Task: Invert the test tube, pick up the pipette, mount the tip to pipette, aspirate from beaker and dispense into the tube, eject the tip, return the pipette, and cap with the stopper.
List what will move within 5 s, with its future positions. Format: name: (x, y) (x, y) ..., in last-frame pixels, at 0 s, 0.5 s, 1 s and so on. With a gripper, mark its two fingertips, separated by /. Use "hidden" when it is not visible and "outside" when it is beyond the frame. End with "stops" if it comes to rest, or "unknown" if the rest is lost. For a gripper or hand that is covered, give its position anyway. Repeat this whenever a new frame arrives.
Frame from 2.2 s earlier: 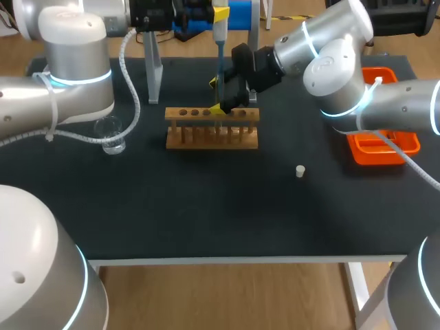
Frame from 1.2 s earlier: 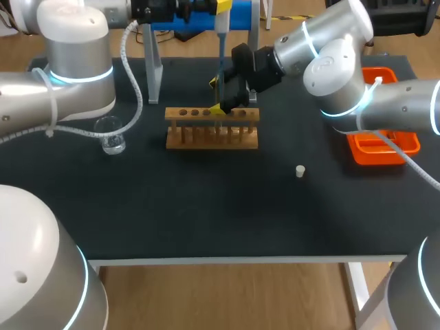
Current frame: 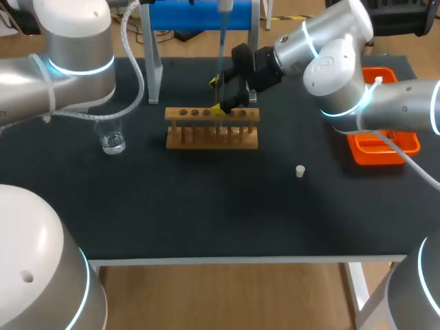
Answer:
white and blue pipette: (225, 2) (211, 2) (201, 29) (210, 58) (217, 85) (218, 90) stops
translucent blue pipette tip: (221, 58) (206, 58) (197, 96) (209, 120) (220, 143) (221, 146) (217, 149) stops
robot's left gripper: outside outside (208, 10)/(212, 17) (215, 52)/(218, 60) (225, 71)/(226, 79) (225, 77)/(227, 85) stops
robot's right gripper: (209, 111)/(209, 88) (209, 111)/(209, 88) (209, 111)/(209, 88) (209, 111)/(209, 88) (209, 111)/(209, 88) (209, 111)/(209, 88) (209, 111)/(209, 88) (211, 108)/(211, 84) (239, 103)/(237, 77) (269, 111)/(266, 80) (280, 122)/(273, 88)

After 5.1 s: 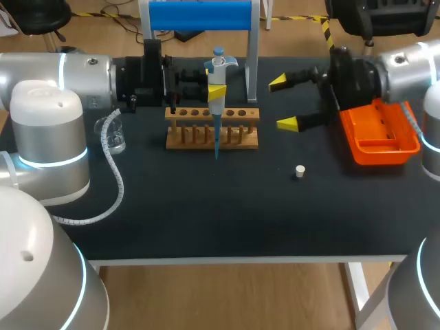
white and blue pipette: (217, 92) (217, 92) (217, 92) (217, 92) (217, 92) (217, 92) (217, 92) (217, 92) (219, 91) (232, 88) (291, 75)
translucent blue pipette tip: (217, 150) (217, 150) (217, 150) (217, 150) (217, 150) (217, 150) (217, 150) (217, 150) (217, 149) (228, 147) (279, 135)
robot's left gripper: (225, 79)/(226, 87) (225, 79)/(226, 87) (225, 79)/(226, 87) (225, 79)/(226, 87) (225, 79)/(226, 87) (225, 79)/(226, 87) (225, 79)/(226, 87) (225, 79)/(226, 87) (224, 79)/(226, 87) (223, 71)/(227, 94) (223, 68)/(228, 97)
robot's right gripper: (275, 123)/(267, 90) (264, 120)/(256, 88) (257, 120)/(249, 89) (240, 121)/(234, 91) (227, 120)/(223, 90) (213, 114)/(212, 86) (205, 109)/(206, 85) (201, 105)/(203, 87) (201, 100)/(202, 92) (209, 96)/(210, 88) (260, 84)/(258, 76)

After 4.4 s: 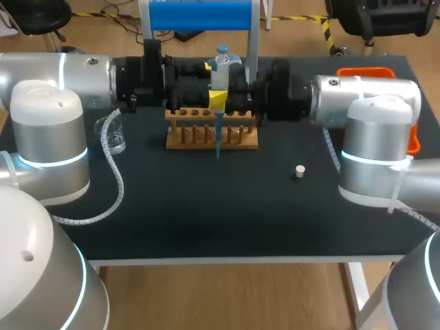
white and blue pipette: (220, 90) (279, 78) (338, 66) (397, 54) (413, 64) (420, 70) (417, 72) (415, 72) stops
translucent blue pipette tip: (218, 149) (269, 137) (320, 125) (371, 113) (386, 120) (393, 125) (391, 126) stops
robot's left gripper: (224, 73)/(227, 92) (223, 68)/(228, 97) (223, 68)/(228, 97) (223, 68)/(228, 97) (223, 68)/(228, 97) (223, 68)/(228, 97) (223, 68)/(228, 97) (223, 68)/(228, 97) (223, 68)/(228, 97) (245, 54)/(254, 79) (310, 30)/(320, 52)
robot's right gripper: (204, 98)/(205, 90) (246, 88)/(245, 80) (320, 70)/(317, 62) (385, 61)/(381, 53) (412, 67)/(408, 60) (411, 73)/(407, 66) (405, 78)/(401, 71) (402, 82)/(397, 75) stops

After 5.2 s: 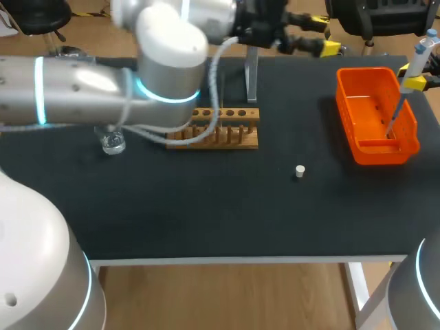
robot's left gripper: (333, 27)/(342, 45) (372, 36)/(373, 39) (374, 39)/(374, 39) (386, 35)/(386, 35) (407, 28)/(407, 28) (420, 31)/(420, 31) (422, 34)/(422, 34) (421, 35)/(421, 35) (420, 39)/(420, 39) (419, 36)/(419, 36) (423, 36)/(423, 36)

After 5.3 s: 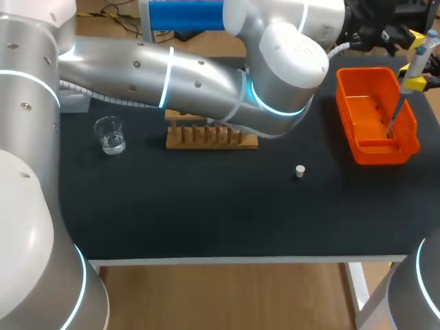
robot's left gripper: (424, 39)/(424, 39) (422, 44)/(422, 44) (419, 48)/(419, 48) (420, 31)/(423, 35) (393, 18)/(409, 41) (344, 33)/(357, 58) (298, 65)/(310, 92) (267, 81)/(277, 109) (252, 71)/(261, 99) (259, 68)/(268, 95) (260, 68)/(269, 95)

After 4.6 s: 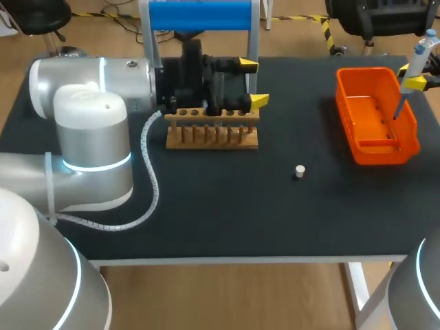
white and blue pipette: (413, 73) (413, 73) (404, 70) (357, 76) (309, 82) (281, 85) (265, 87) (259, 92) stops
robot's left gripper: (259, 68)/(268, 95) (260, 68)/(269, 95) (260, 68)/(269, 95) (260, 68)/(269, 95) (260, 68)/(269, 95) (260, 68)/(269, 95) (260, 68)/(269, 95) (260, 68)/(269, 95) (260, 68)/(269, 95) (263, 77)/(266, 85) (263, 77)/(266, 85)
robot's right gripper: (402, 82)/(397, 75) (402, 82)/(397, 75) (391, 79)/(386, 72) (340, 91)/(335, 84) (289, 97)/(286, 89) (263, 99)/(260, 91) (251, 98)/(249, 90) (243, 103)/(242, 95) (242, 101)/(241, 93) (242, 102)/(242, 93) (246, 108)/(244, 87)

